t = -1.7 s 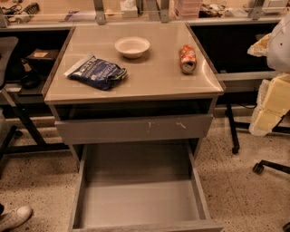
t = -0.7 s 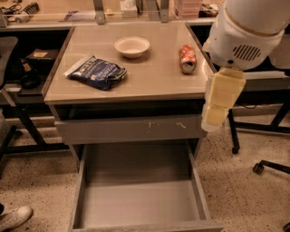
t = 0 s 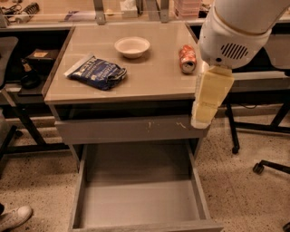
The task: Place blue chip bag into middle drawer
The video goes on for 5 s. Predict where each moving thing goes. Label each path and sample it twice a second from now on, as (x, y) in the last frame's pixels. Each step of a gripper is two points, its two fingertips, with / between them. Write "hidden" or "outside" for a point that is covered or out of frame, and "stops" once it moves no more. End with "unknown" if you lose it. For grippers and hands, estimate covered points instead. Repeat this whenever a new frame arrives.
robot gripper with yellow fingers: (199, 125)/(199, 46) (166, 110)/(169, 41) (141, 101)/(148, 40) (137, 99)/(145, 41) (117, 89)/(131, 39) (97, 81)/(117, 37) (89, 82)/(110, 42) (80, 83)/(103, 47) (79, 84)/(102, 48) (79, 84)/(102, 49) (80, 85)/(102, 52)

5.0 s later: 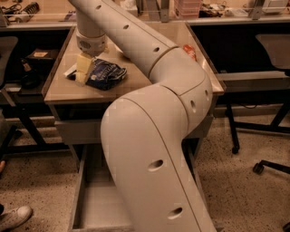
blue chip bag: (97, 72) (97, 72) (97, 72) (96, 73) (96, 73) (95, 70) (102, 71) (115, 78) (127, 91) (136, 104) (153, 131)
robot gripper with yellow fingers: (80, 85)/(102, 52) (82, 85)/(103, 53) (85, 86)/(104, 55) (89, 85)/(102, 61) (92, 83)/(97, 71) (92, 77)/(96, 69) (99, 77)/(103, 70) (112, 84)/(116, 76) (124, 97)/(127, 89) (133, 109)/(136, 101) (149, 136)/(153, 128)

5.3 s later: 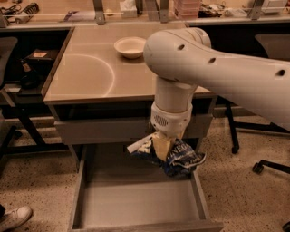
blue chip bag: (168, 155) (168, 158) (166, 170) (160, 182) (156, 187) (155, 191) (155, 195) (153, 197) (148, 203) (145, 203) (143, 201)
robot gripper with yellow fingers: (163, 160)/(167, 152) (163, 163)/(167, 155) (161, 174)/(165, 166) (154, 185)/(158, 177) (151, 189)/(155, 182) (150, 193)/(155, 186) (150, 197)/(154, 191) (148, 198)/(152, 193) (143, 203)/(147, 198) (140, 203)/(145, 198) (138, 202)/(143, 197)

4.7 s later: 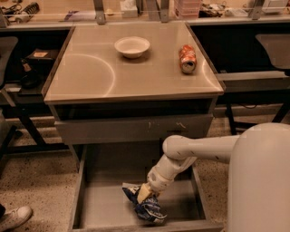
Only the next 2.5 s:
robot gripper with yellow fingers: (139, 203)/(144, 198) (137, 201)/(142, 197) (137, 201)/(142, 197) (138, 201)/(143, 197) (137, 201)/(143, 197) (128, 200)/(152, 197)

